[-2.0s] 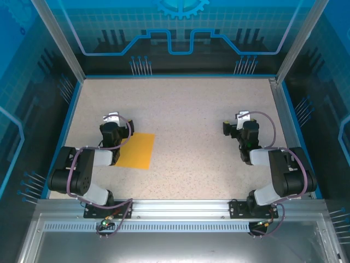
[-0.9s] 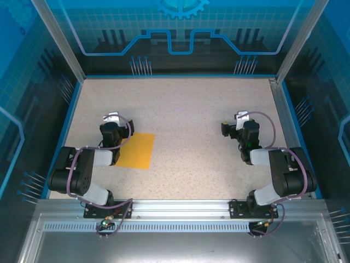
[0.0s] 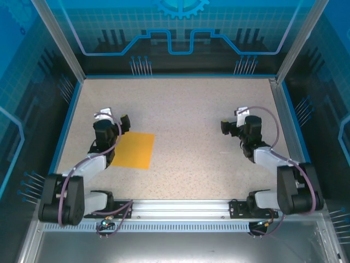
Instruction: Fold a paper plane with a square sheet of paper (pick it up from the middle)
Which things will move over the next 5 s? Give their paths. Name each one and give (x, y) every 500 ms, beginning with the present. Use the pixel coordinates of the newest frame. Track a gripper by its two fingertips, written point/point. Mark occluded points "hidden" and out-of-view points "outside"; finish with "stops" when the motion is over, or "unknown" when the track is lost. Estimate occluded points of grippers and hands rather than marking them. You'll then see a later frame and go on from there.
orange square paper sheet: (132, 150) (132, 150) (132, 150) (147, 148) (162, 147) (168, 147) (168, 147) (173, 148) (174, 149) (178, 149) (180, 150)
robot's left gripper: (104, 120)/(123, 116) (115, 129)/(130, 120) (133, 147)/(148, 139) (147, 158)/(161, 150) (175, 154)/(189, 147) (149, 150)/(166, 144) (139, 152)/(156, 148) (135, 152)/(151, 150) (135, 158)/(152, 157) (136, 162)/(153, 160) (142, 162)/(158, 159)
robot's right gripper: (225, 121)/(243, 118) (207, 124)/(222, 125) (190, 134)/(207, 135) (199, 134)/(216, 139) (196, 142)/(212, 146) (180, 153)/(191, 153) (166, 147)/(175, 148) (175, 154)/(185, 155) (171, 142)/(181, 144) (178, 143)/(187, 145) (182, 144)/(196, 145)

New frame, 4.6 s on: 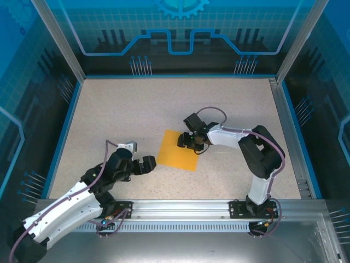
robot's left gripper: (137, 163)/(154, 160) (144, 159)/(160, 157) (144, 152)/(161, 149) (141, 151)/(157, 147) (137, 150)/(153, 145) (136, 150)/(152, 144) (139, 151)/(155, 145) (163, 146)/(171, 144) (170, 149)/(177, 147) (170, 153)/(177, 152) (170, 154)/(176, 153)
robot's right gripper: (181, 145)/(191, 147) (183, 141)/(198, 142) (189, 142)/(208, 143) (186, 146)/(204, 147) (176, 147)/(193, 146) (174, 165)/(187, 163) (185, 163)/(199, 162) (199, 149)/(210, 153) (196, 147)/(206, 152) (197, 147)/(206, 152) (198, 138)/(207, 143)

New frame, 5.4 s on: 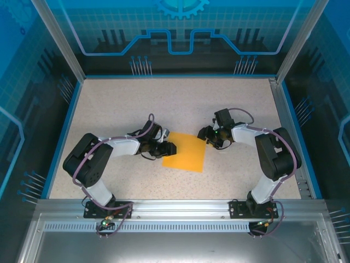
robot's left gripper: (170, 155)/(176, 153) (170, 155)/(176, 153) (170, 155)/(176, 153) (170, 155)/(176, 153) (170, 155)/(176, 153) (170, 155)/(176, 153) (170, 155)/(176, 153) (171, 155)/(178, 154) (186, 155)/(199, 159) (190, 158)/(205, 164) (189, 154)/(202, 159)
robot's right gripper: (199, 138)/(206, 143) (193, 139)/(200, 143) (197, 138)/(206, 142) (197, 139)/(206, 143) (197, 139)/(205, 143) (188, 141)/(196, 144) (190, 145)/(198, 150) (194, 136)/(197, 139) stops

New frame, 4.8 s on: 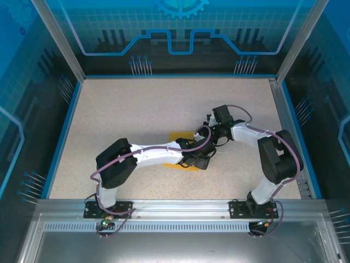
orange square paper sheet: (184, 151) (183, 150) (181, 150) (178, 147) (176, 147) stops
robot's left gripper: (189, 156)/(203, 162) (189, 153)/(200, 157) (192, 153)/(196, 155) (184, 146)/(185, 146) (181, 146)/(183, 146) (176, 145)/(180, 144) (173, 141)/(177, 139) (172, 140)/(174, 138) (169, 141)/(169, 141) (168, 143)/(168, 143) (167, 145)/(168, 145)
robot's right gripper: (195, 137)/(196, 137) (196, 136)/(197, 136) (196, 136)/(199, 137) (199, 127)/(208, 134) (189, 137)/(197, 142) (185, 139)/(191, 143) (182, 140)/(188, 143) (182, 139)/(188, 143) (184, 135)/(192, 139) (188, 133)/(197, 136) (176, 144)/(183, 146)

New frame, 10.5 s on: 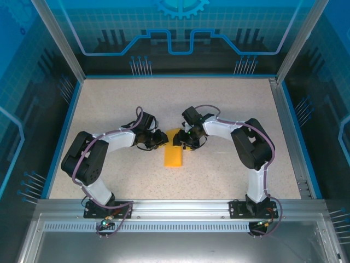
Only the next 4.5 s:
robot's right gripper: (175, 146)/(184, 149) (176, 146)/(184, 149) (175, 146)/(184, 149) (180, 139)/(186, 140) (177, 146)/(177, 146) (179, 152)/(180, 153) (178, 150)/(179, 150) (181, 156)/(181, 156) (179, 160)/(180, 160) (180, 162)/(181, 162)

